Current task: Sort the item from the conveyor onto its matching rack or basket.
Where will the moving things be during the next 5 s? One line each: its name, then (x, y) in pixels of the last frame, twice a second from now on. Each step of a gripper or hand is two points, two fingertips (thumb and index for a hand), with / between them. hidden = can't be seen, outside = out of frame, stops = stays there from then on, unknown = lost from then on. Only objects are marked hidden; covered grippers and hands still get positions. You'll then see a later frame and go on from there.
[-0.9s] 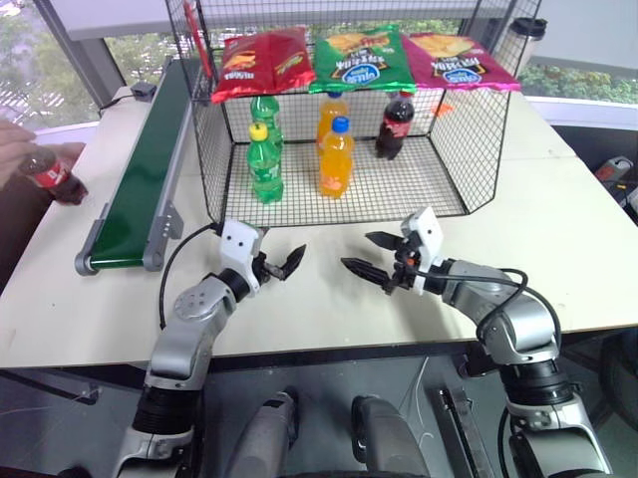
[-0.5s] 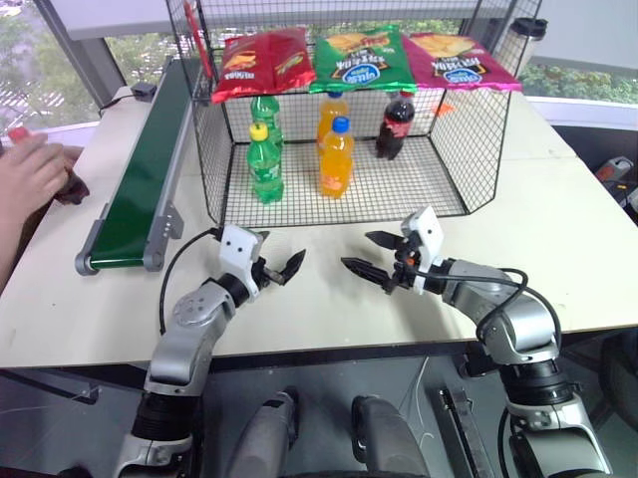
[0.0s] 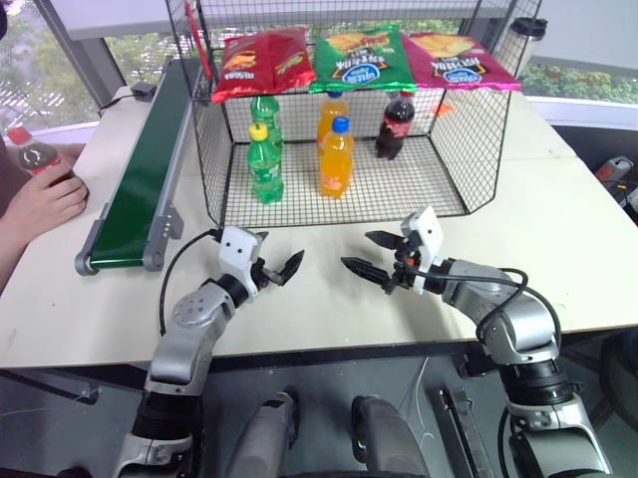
cola bottle with red cap: (50, 167) (48, 166) (135, 83) (155, 75) (145, 98) (133, 126) (115, 163) (97, 207) (100, 166) (287, 219) (306, 227)
left gripper: (269, 232)/(304, 250) (268, 233)/(304, 250) (267, 230)/(302, 248) (251, 209)/(291, 231) (142, 202)/(194, 213) (84, 230)/(138, 227) (95, 222)/(147, 222) (99, 221)/(150, 219) (119, 179)/(167, 182) (290, 235)/(319, 259) (309, 239)/(336, 263)
right gripper: (340, 259)/(365, 234) (339, 258)/(363, 233) (337, 261)/(361, 235) (330, 264)/(351, 236) (311, 259)/(329, 219) (306, 268)/(320, 226) (311, 275)/(326, 234) (315, 278)/(329, 238) (313, 273)/(330, 234) (318, 250)/(338, 212) (315, 237)/(332, 206)
human hand: (46, 167)/(72, 165) (46, 165)/(73, 161) (126, 79)/(154, 75) (53, 74)/(80, 82) outside outside outside outside outside outside outside

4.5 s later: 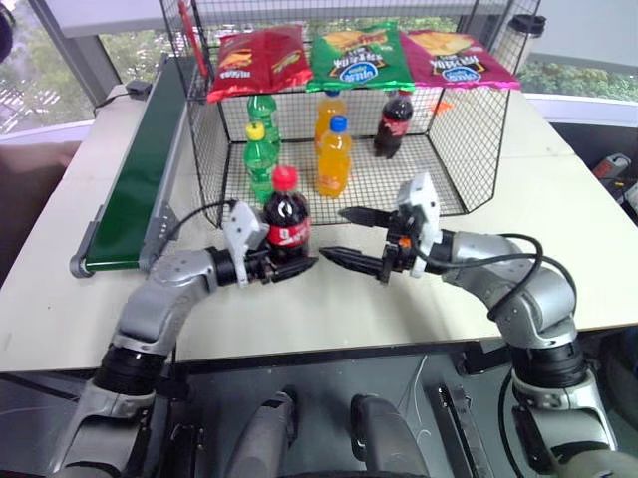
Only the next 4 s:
cola bottle with red cap: (287, 219) (306, 227) (324, 235) (340, 240) (384, 187) (395, 173) (398, 168) stops
left gripper: (290, 235)/(319, 259) (309, 239)/(336, 263) (328, 243)/(354, 267) (337, 239)/(367, 266) (286, 222)/(322, 243) (274, 220)/(312, 240) (272, 223)/(310, 243) (274, 227)/(310, 247) (280, 230)/(316, 250)
right gripper: (318, 250)/(338, 212) (315, 237)/(332, 206) (312, 224)/(326, 200) (312, 211)/(323, 194) (368, 152)/(388, 142) (380, 134)/(404, 126) (380, 125)/(407, 119) (382, 128)/(417, 122) (393, 181)/(432, 167)

